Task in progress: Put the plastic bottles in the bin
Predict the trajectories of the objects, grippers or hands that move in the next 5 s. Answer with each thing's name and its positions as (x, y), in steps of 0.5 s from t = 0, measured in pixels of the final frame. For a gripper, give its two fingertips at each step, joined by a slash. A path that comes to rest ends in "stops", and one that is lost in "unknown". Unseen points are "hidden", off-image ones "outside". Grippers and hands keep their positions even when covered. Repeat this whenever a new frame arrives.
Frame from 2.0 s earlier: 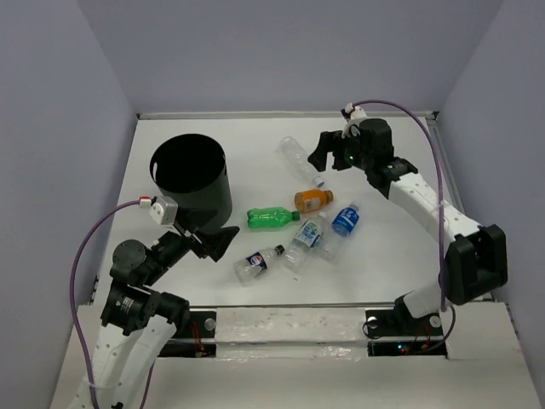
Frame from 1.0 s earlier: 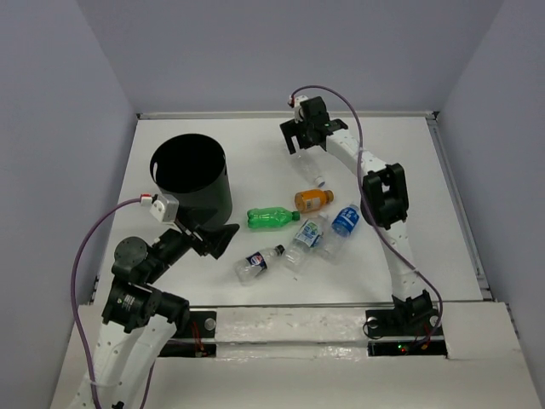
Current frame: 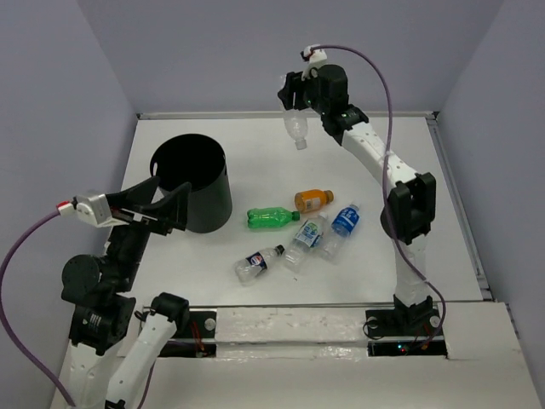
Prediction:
clear unlabelled bottle: (292, 111) (216, 84) (188, 136) (180, 177) (190, 172) (189, 175) (194, 175) stops
robot's left gripper: (160, 175)/(190, 180) (150, 198)/(178, 193) (173, 210)/(199, 207) (186, 212)/(212, 214) (219, 220)/(243, 226) (239, 251)/(264, 263) (249, 255)/(272, 271) (250, 264)/(264, 275) (248, 256)/(264, 267) (239, 165)/(262, 169) (175, 136)/(197, 130)
robot's right gripper: (277, 95)/(292, 90) (203, 62)/(218, 51) (171, 120)/(183, 109) (170, 133)/(191, 113) (287, 192)/(305, 185) (313, 211)/(331, 205) (313, 216)/(331, 209) (326, 220)/(352, 219) (340, 217)/(368, 223) (337, 208)/(363, 216) (335, 211)/(359, 220)

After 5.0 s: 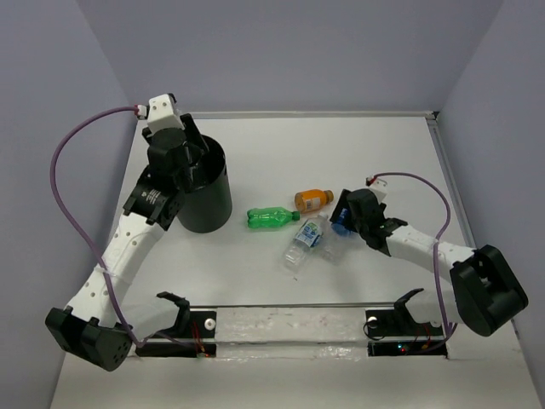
blue-label bottle: (341, 231) (347, 234) (351, 229) (320, 187) (238, 146) (186, 140) (189, 165) (186, 170) stops
robot's left gripper: (174, 137)/(196, 130) (165, 156)/(195, 145) (161, 147)/(194, 137) (182, 194)/(211, 194) (169, 197)/(197, 198) (163, 201)/(193, 203) (171, 198)/(201, 205) (230, 208)/(252, 216) (284, 222)/(309, 235) (301, 222)/(324, 237) (306, 227)/(318, 235)
robot's right gripper: (335, 212)/(359, 220) (343, 216)/(361, 224) (354, 208)/(369, 215) (307, 170)/(323, 170) (205, 108)/(223, 100) (168, 131)/(185, 119) (187, 145)/(209, 129) (313, 178)/(325, 177) (346, 207)/(369, 211) (351, 208)/(374, 214) (354, 209)/(376, 215)

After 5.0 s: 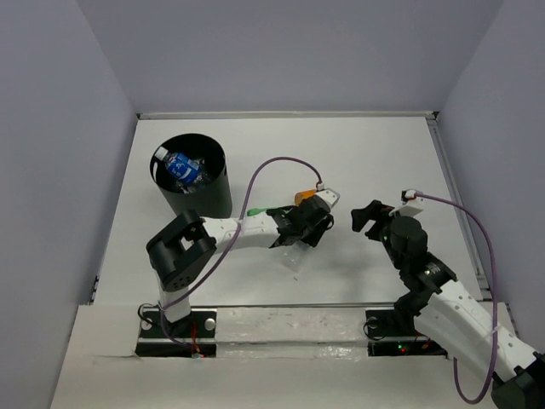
clear bottle with green, white and blue label: (305, 241) (293, 211) (198, 126) (199, 138) (202, 144) (198, 152) (198, 152) (198, 152) (197, 152) (196, 154) (190, 159)
robot's left gripper: (306, 227)/(318, 235) (288, 194)/(304, 203) (182, 118)/(200, 113) (179, 133)/(197, 128) (178, 147)/(210, 138) (164, 147)/(199, 137) (158, 136)/(192, 124) (167, 129)/(194, 117) (181, 124)/(205, 115) (186, 119)/(196, 115) (164, 122)/(175, 118)
robot's right gripper: (354, 209)/(376, 215) (356, 208)/(378, 214) (348, 211)/(369, 214) (336, 214)/(355, 213) (322, 206)/(341, 206) (305, 199)/(325, 195) (260, 162)/(280, 151) (273, 184)/(293, 173) (273, 192)/(292, 180) (271, 194)/(290, 182) (271, 196)/(290, 184)

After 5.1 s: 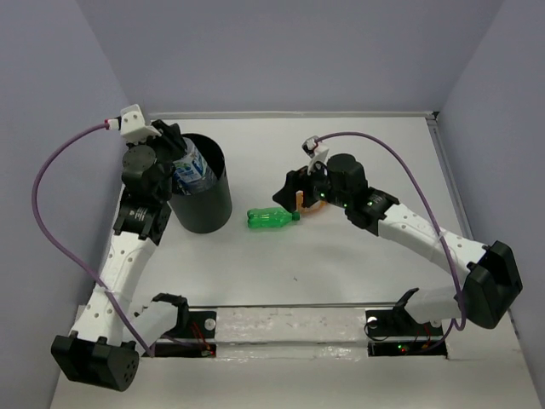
blue-label bottle: (181, 176) (209, 179) (207, 173) stops
clear bottle with green, white and blue label: (189, 160) (204, 177) (191, 161) (181, 145) (183, 166) (184, 173) stops
green bottle: (272, 218) (272, 218) (272, 218) (272, 218) (272, 218) (272, 218) (272, 218) (271, 219) (269, 224) (248, 202) (211, 163)
black bin: (193, 181) (213, 183) (207, 182) (204, 181) (203, 184) stops
robot's left gripper: (164, 128)/(176, 124) (181, 136)/(193, 133) (177, 123)/(189, 121) (149, 100)/(163, 95) (173, 141)/(185, 139) (168, 148)/(200, 141) (152, 134)/(186, 122) (153, 179)/(186, 170) (144, 186)/(175, 175) (136, 192)/(165, 179) (133, 196)/(162, 183)
robot's right gripper: (272, 198)/(290, 186) (273, 201)/(290, 189) (272, 198)/(289, 186) (269, 193)/(287, 181) (270, 196)/(288, 183) (272, 191)/(294, 179) (284, 195)/(309, 188) (261, 220)/(274, 198) (259, 232)/(266, 218) (234, 193)/(243, 173) (177, 136)/(190, 121)

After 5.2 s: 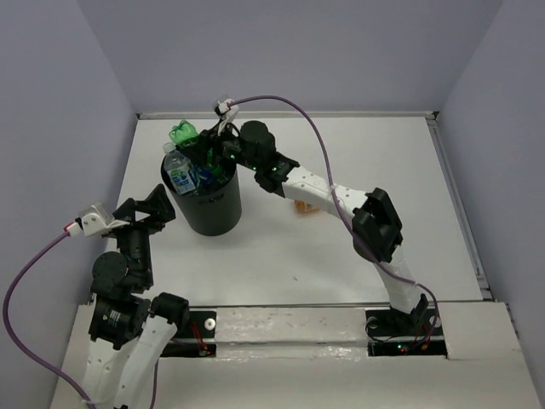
green bottle: (196, 147) (208, 171) (213, 183) stops
orange bottle: (313, 200) (313, 200) (313, 200) (312, 200) (311, 199) (304, 178) (249, 137) (208, 137) (204, 160) (207, 168) (208, 168)
robot's right gripper: (180, 150)/(194, 138) (181, 151)/(204, 138) (253, 153)/(278, 146) (317, 190)/(340, 202) (305, 189)/(324, 205) (306, 186)/(321, 195) (239, 131)/(260, 125) (189, 160)/(209, 150) (192, 165)/(220, 158) (205, 162)/(236, 154) (329, 171)/(363, 170)

